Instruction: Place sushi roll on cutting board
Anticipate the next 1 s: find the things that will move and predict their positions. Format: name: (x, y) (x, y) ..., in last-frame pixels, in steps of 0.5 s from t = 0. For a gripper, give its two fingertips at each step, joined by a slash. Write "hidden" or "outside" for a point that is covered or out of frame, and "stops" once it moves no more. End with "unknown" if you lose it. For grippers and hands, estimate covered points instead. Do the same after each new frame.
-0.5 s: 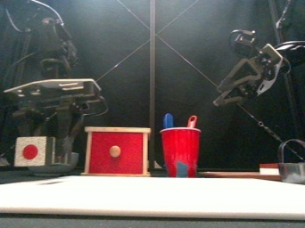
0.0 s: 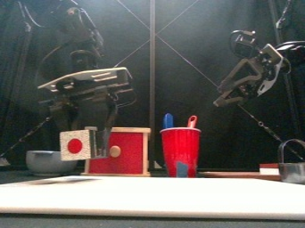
toy sushi roll with red center: (78, 145) (119, 152) (159, 161)
left gripper: (74, 159)/(102, 158) (109, 166)/(140, 164) (145, 174)/(177, 170)

